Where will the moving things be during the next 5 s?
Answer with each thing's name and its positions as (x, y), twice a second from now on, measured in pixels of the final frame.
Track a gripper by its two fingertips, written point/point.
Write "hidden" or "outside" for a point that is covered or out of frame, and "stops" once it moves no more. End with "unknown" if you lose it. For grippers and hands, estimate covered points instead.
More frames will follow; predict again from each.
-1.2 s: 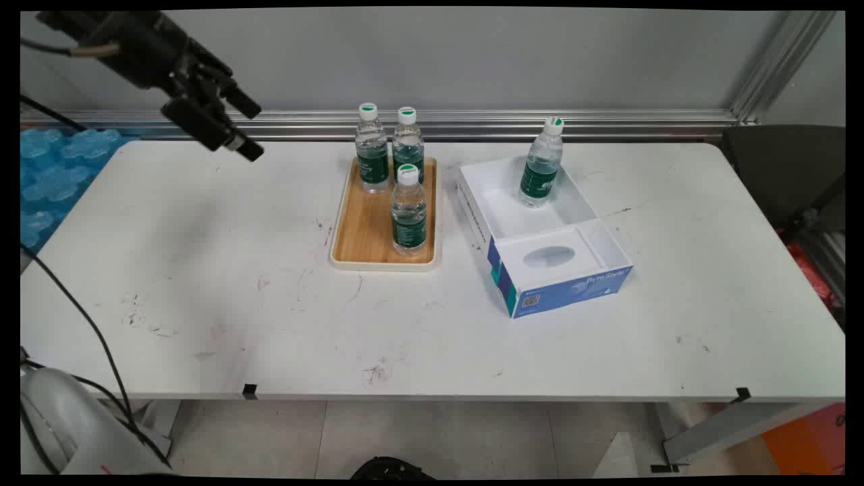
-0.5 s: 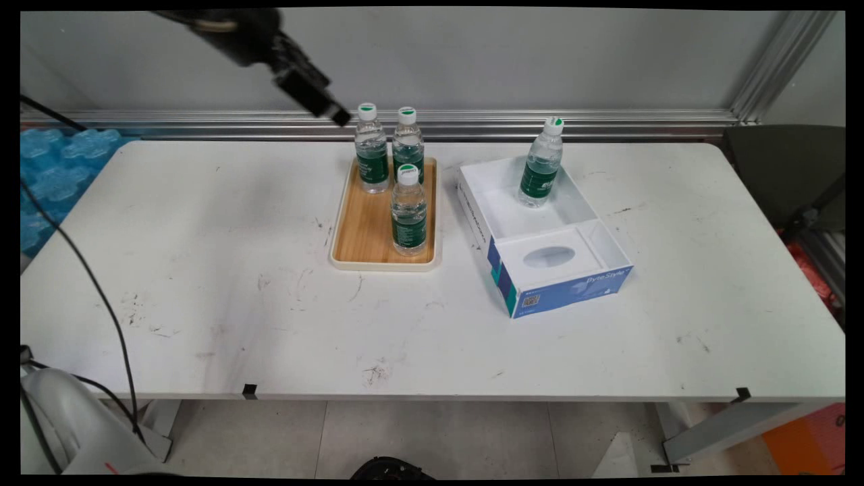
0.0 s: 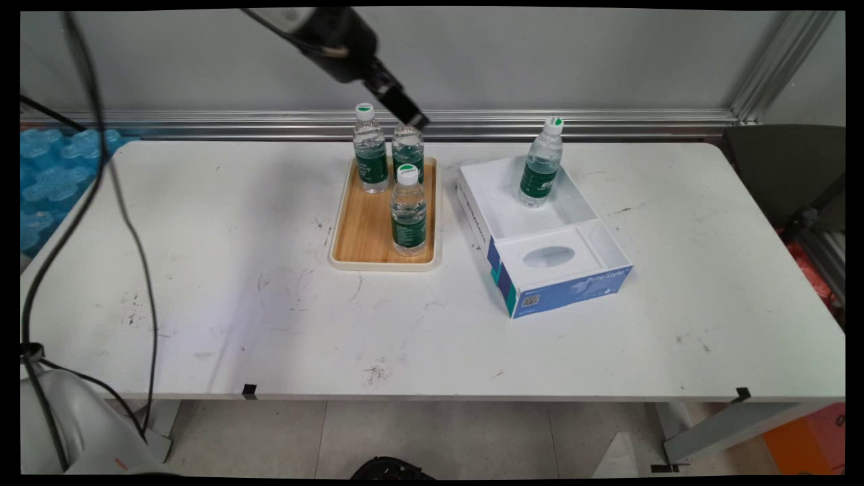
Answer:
water bottle with green label: (541, 166) (541, 166) (541, 166) (542, 165) (542, 163) (543, 159) (546, 125) (517, 85) (456, 84) (387, 92) (328, 106)
black robot gripper: (421, 126)/(424, 116) (467, 144)/(468, 134) (513, 163)/(513, 153) (528, 166)/(527, 153) (544, 169)/(541, 153) (556, 168)/(552, 149) (561, 135)/(557, 118) (532, 97)/(529, 82) (470, 96)/(467, 80) (400, 104)/(399, 86) (340, 117)/(339, 98)

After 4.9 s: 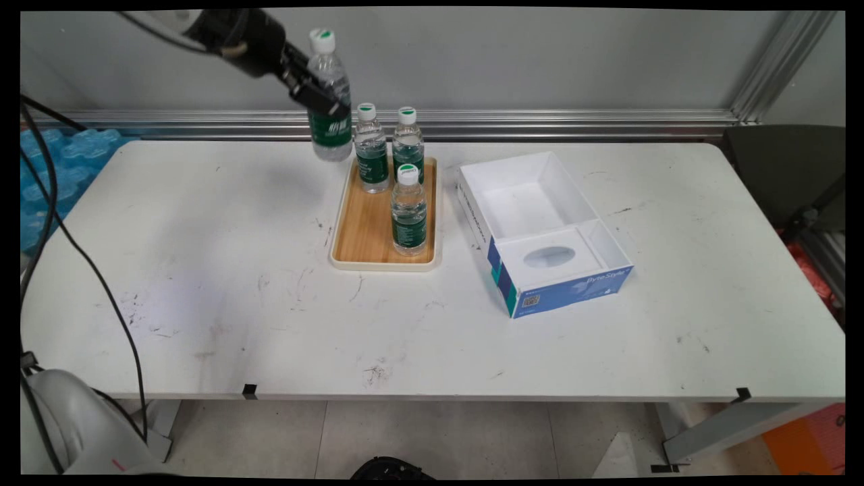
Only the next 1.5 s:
water bottle with green label: (328, 100) (331, 145) (350, 178) (361, 195)
black robot gripper: (340, 111)/(339, 92) (339, 157)/(341, 136) (356, 190)/(360, 166) (365, 206)/(372, 181)

